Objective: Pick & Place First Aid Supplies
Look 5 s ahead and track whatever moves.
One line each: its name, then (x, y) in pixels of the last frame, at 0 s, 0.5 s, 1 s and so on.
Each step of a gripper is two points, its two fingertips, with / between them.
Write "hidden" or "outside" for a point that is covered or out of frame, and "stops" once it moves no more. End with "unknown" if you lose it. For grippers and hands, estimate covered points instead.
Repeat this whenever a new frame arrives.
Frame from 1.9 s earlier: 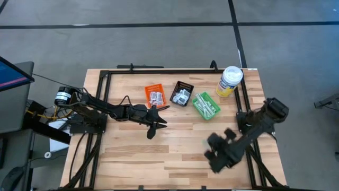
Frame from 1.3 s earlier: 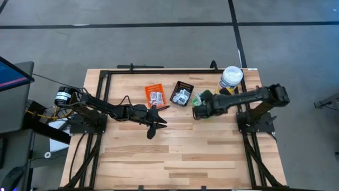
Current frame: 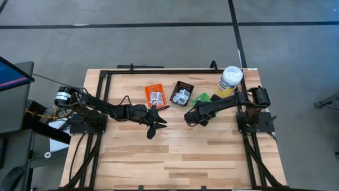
robot's left gripper: (167, 123)/(167, 127) (167, 121)/(167, 124) (167, 124)/(167, 128) (167, 125)/(167, 128) (166, 123)/(166, 127) (149, 117)/(149, 120) (139, 111)/(139, 115) (134, 111)/(133, 114) stops
robot's right gripper: (211, 109)/(212, 107) (208, 110)/(209, 107) (201, 116)/(202, 112) (202, 117)/(203, 113) (201, 114)/(202, 111) (200, 114)/(202, 111) (200, 113)/(201, 110) (200, 113)/(201, 110) (200, 112)/(202, 109) (213, 107)/(215, 104) (215, 107)/(217, 103)

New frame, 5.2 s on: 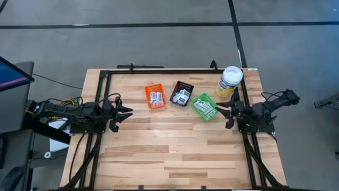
robot's left gripper: (133, 110)/(133, 114) (135, 111)/(134, 115) (137, 114)/(137, 118) (139, 117)/(139, 120) (140, 117)/(140, 121) (140, 117)/(140, 121) (140, 117)/(140, 120) (140, 117)/(140, 120) (139, 116)/(139, 119) (134, 111)/(134, 114) (132, 109)/(131, 112)
robot's right gripper: (216, 107)/(216, 104) (214, 115)/(214, 111) (213, 107)/(214, 103) stops

